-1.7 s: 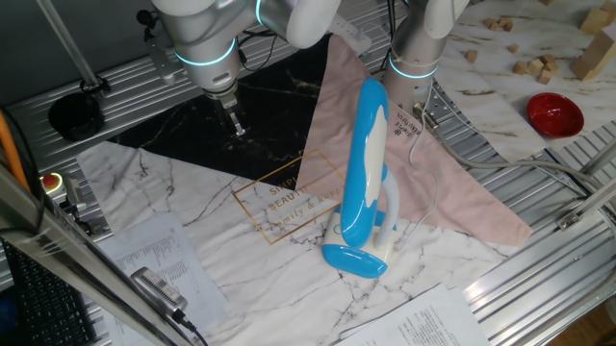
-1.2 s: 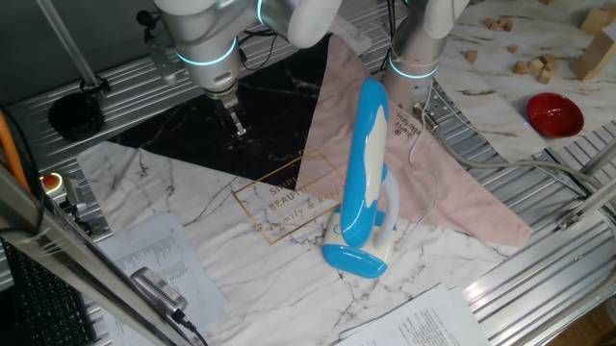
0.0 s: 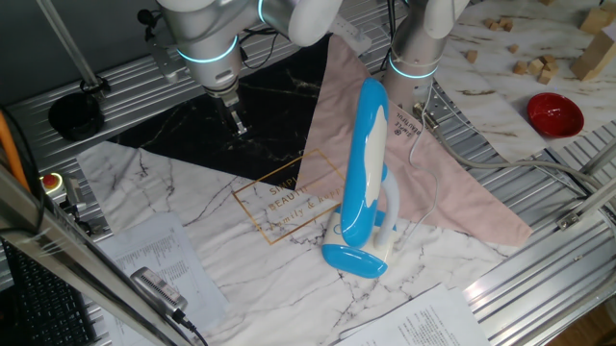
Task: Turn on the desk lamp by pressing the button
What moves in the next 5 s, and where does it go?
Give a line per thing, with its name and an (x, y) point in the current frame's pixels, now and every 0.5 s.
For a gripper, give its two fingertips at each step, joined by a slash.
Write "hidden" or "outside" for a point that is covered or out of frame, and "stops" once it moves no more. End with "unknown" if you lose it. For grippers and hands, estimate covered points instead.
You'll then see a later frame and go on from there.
gripper: (236, 132)/(236, 132) (236, 133)/(236, 133) (236, 133)/(236, 133) (235, 141)/(235, 141) (233, 152)/(233, 152) stops

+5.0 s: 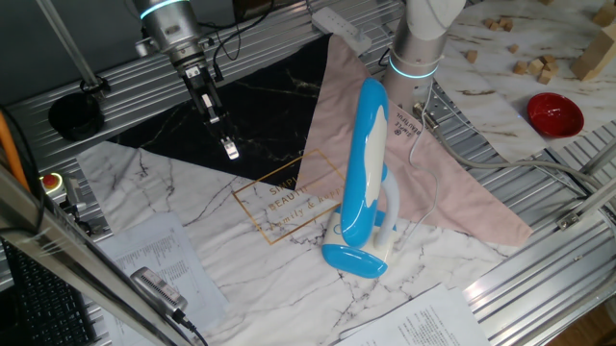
gripper: (235, 156)/(235, 156) (235, 156)/(235, 156) (235, 156)/(235, 156) (236, 156)/(236, 156) (234, 156)/(234, 156) (235, 155)/(235, 155) (235, 155)/(235, 155) (240, 162)/(240, 162) (257, 179)/(257, 179) (273, 207)/(273, 207) (276, 212)/(276, 212)

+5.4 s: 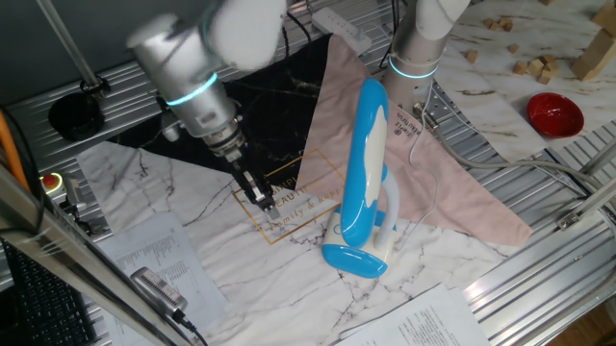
gripper: (275, 216)/(275, 216) (276, 219)/(276, 219) (266, 208)/(266, 208) (245, 186)/(245, 186) (251, 190)/(251, 190) (278, 210)/(278, 210) (286, 217)/(286, 217) (288, 217)/(288, 217) stops

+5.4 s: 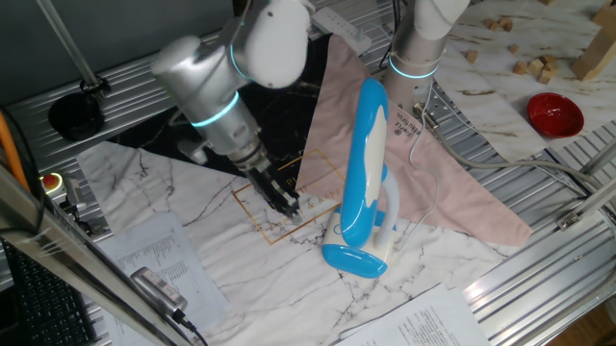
gripper: (299, 222)/(299, 222) (317, 231)/(317, 231) (327, 229)/(327, 229) (330, 223)/(330, 223) (330, 222)/(330, 222) (333, 225)/(333, 225) (337, 227)/(337, 227) (336, 229)/(336, 229) (336, 228)/(336, 228) stops

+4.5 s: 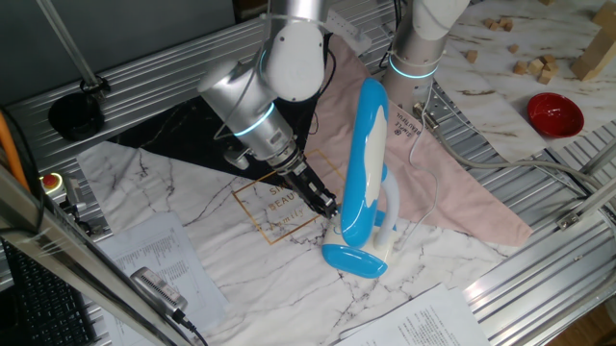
gripper: (338, 223)/(338, 223) (341, 226)/(341, 226) (343, 226)/(343, 226) (341, 226)/(341, 226) (340, 227)/(340, 227) (340, 230)/(340, 230) (340, 224)/(340, 224) (325, 219)/(325, 219) (316, 216)/(316, 216) (305, 214)/(305, 214) (304, 210)/(304, 210)

